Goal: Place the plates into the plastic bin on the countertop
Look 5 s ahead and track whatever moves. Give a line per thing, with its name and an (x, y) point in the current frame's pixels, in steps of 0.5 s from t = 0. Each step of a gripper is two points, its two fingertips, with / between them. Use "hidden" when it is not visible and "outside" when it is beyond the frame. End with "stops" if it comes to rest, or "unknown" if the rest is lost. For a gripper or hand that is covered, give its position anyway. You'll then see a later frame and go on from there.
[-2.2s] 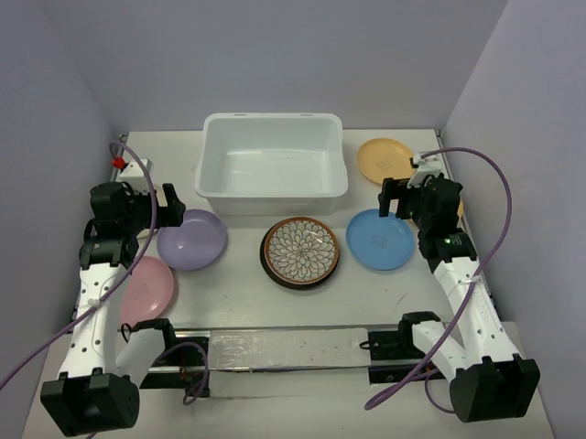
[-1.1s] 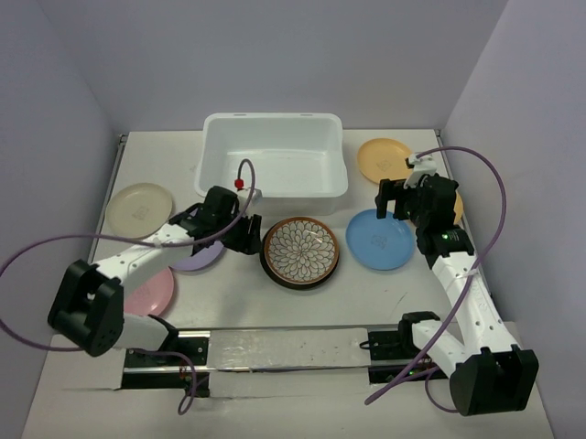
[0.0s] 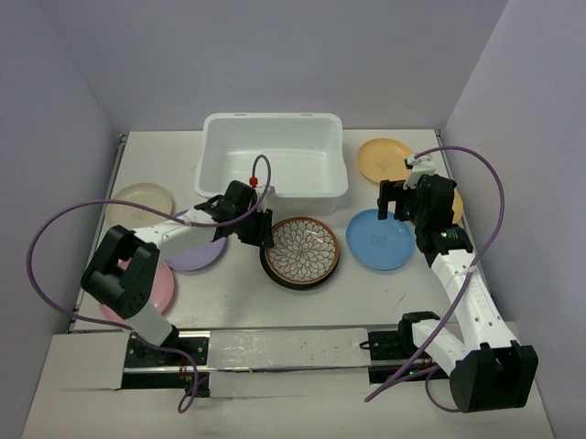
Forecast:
flower-patterned plate with brown rim: (301, 251) (301, 251) (299, 252) (288, 252) (294, 249) (293, 205) (283, 147) (275, 161) (276, 172) stops
robot's left gripper: (267, 244)/(274, 246) (270, 242)/(276, 243) (275, 240)/(275, 240) (262, 234)/(262, 234) (264, 238)/(264, 238) (272, 192)/(272, 192) (248, 132)/(248, 132) (248, 152)/(248, 152) (251, 166)/(251, 166) (245, 171)/(248, 170) (234, 161)/(255, 157)

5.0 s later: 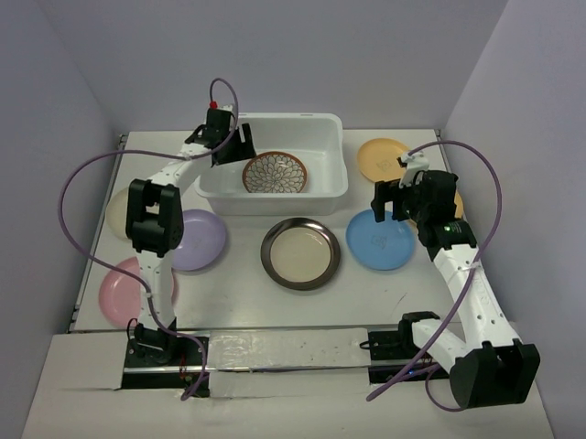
robot's left gripper: (234, 159)/(256, 155) (215, 132)/(243, 133) (201, 190)/(230, 197) (195, 177)/(224, 183) (190, 174)/(220, 179) (190, 171)/(220, 176) (188, 171)/(217, 175) (187, 171)/(217, 176) (189, 184)/(218, 189) (188, 184)/(217, 189) (182, 178)/(211, 179)
robot's right gripper: (372, 203)/(403, 196) (371, 206)/(401, 199) (340, 231)/(365, 223) (327, 237)/(343, 235) (324, 240)/(339, 237) (323, 236)/(336, 235) (327, 244)/(340, 244) (329, 249)/(341, 252) (325, 251)/(333, 254) (321, 248)/(321, 248) (327, 252)/(328, 252)

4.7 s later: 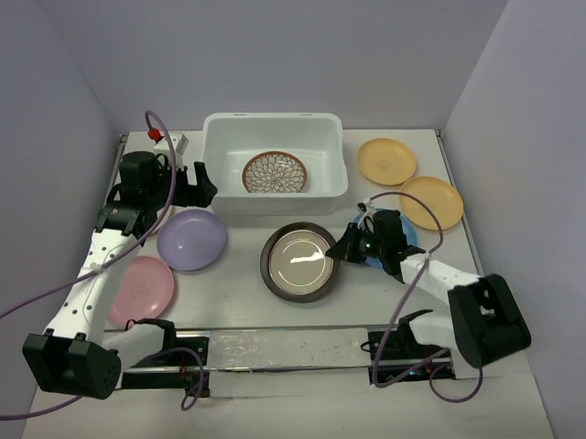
beige plate with dark metallic rim: (300, 262) (291, 229) (269, 144) (273, 163) (273, 165) (280, 170) (281, 172) (279, 172) (277, 172) (272, 173) (268, 173)
robot's left gripper: (187, 184)/(216, 188) (178, 168)/(207, 168) (160, 150)/(191, 148) (152, 154)/(184, 150) (148, 156)/(179, 150) (141, 156)/(173, 150) (141, 156)/(172, 151) (140, 158)/(171, 152) (141, 162)/(172, 156) stops
robot's right gripper: (326, 252)/(327, 253) (321, 228)/(322, 228) (299, 132)/(300, 132) (298, 157)/(299, 157) (297, 159)/(297, 159) (300, 165)/(304, 166) (297, 167)/(313, 172) (289, 168)/(312, 173) (284, 176)/(310, 178) (280, 181)/(306, 179) (278, 189)/(303, 183)

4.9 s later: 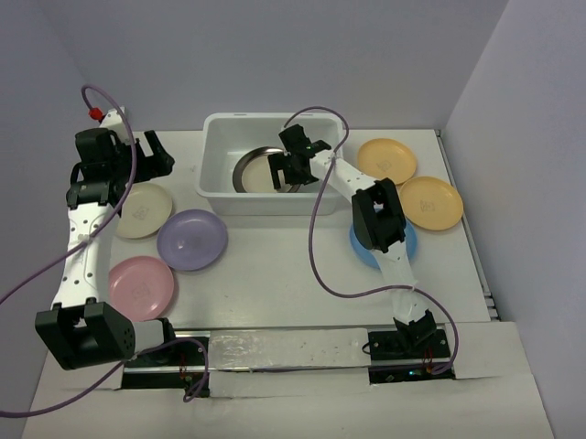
purple plate: (192, 240) (192, 240) (192, 240) (192, 240) (192, 240) (193, 245) (194, 236) (220, 186) (269, 143) (270, 163) (268, 169)
robot's left gripper: (142, 165)/(172, 159) (124, 175)/(153, 169) (165, 197)/(178, 204) (185, 203)/(193, 213) (186, 203)/(190, 213) (187, 221)/(188, 225) (184, 210)/(184, 210) (200, 155)/(200, 155) (245, 128)/(245, 128) (247, 147)/(247, 147) (238, 144)/(260, 152)
robot's right gripper: (277, 189)/(302, 184) (281, 152)/(308, 143) (297, 125)/(324, 118) (326, 117)/(356, 112) (338, 126)/(368, 123) (339, 128)/(369, 125) (338, 128)/(368, 126) (365, 124)/(393, 128) (395, 169)/(423, 171) (401, 232)/(427, 235) (411, 243)/(429, 245)

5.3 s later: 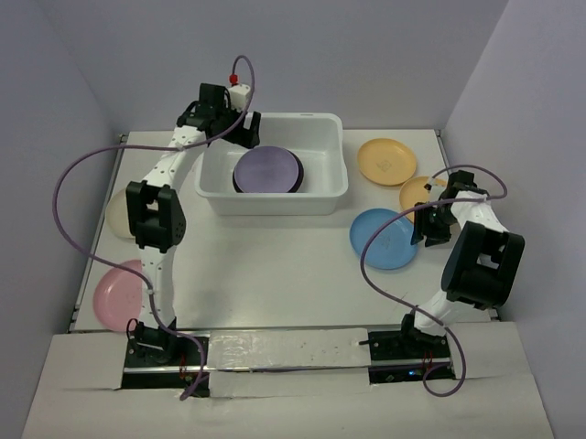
blue plate: (384, 239) (384, 238) (359, 206) (326, 163) (289, 137) (274, 161) (269, 166) (266, 171) stops
cream plate: (139, 210) (139, 210) (139, 210) (139, 210) (139, 210) (139, 210) (139, 210) (139, 210) (150, 205) (156, 195) (159, 162)
robot's left gripper: (236, 132)/(259, 142) (212, 92)/(241, 105) (151, 131)/(179, 130) (112, 171)/(144, 165) (96, 214)/(126, 200) (98, 234)/(123, 217) (99, 236)/(123, 219) (106, 238)/(125, 222) (124, 226)/(131, 221) (128, 209)/(128, 209) (122, 189)/(122, 189)
robot's right gripper: (412, 243)/(425, 245) (410, 239)/(415, 240) (406, 230)/(406, 230) (360, 152)/(360, 152) (312, 135)/(312, 135) (303, 156)/(304, 156) (282, 161)/(303, 159) (282, 142)/(308, 139) (299, 128)/(326, 126) (313, 123)/(341, 122) (315, 124)/(343, 123)

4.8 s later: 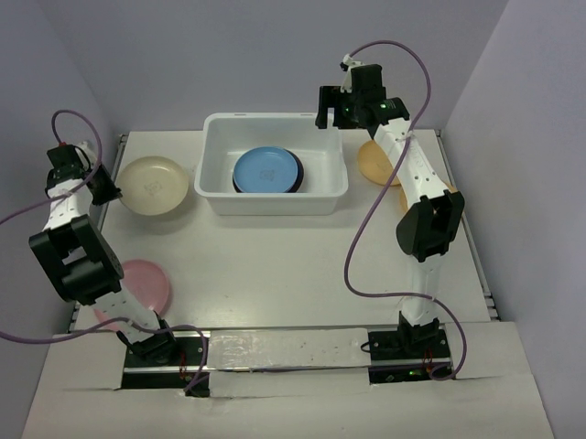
cream plate: (152, 186) (169, 127) (231, 130) (253, 149) (261, 163) (265, 169) stops
orange plate: (431, 203) (431, 203) (431, 203) (431, 203) (431, 203) (430, 203) (427, 202) (413, 205) (408, 195) (377, 157) (300, 132)
robot's left gripper: (121, 195)/(121, 195) (122, 144)/(122, 144) (205, 118)/(205, 118) (227, 146)/(227, 146) (230, 157)/(235, 157) (224, 151)/(239, 152) (213, 145)/(239, 148) (209, 145)/(235, 148) (202, 149)/(228, 150) (175, 143)/(200, 139) (138, 155)/(166, 151)
robot's right gripper: (316, 123)/(343, 122) (318, 128)/(346, 128) (393, 134)/(422, 140) (412, 178)/(442, 183) (423, 216)/(447, 222) (430, 223)/(449, 231) (437, 222)/(449, 229) (440, 218)/(441, 218) (441, 210)/(441, 211) (429, 166)/(429, 166) (329, 122)/(329, 122)

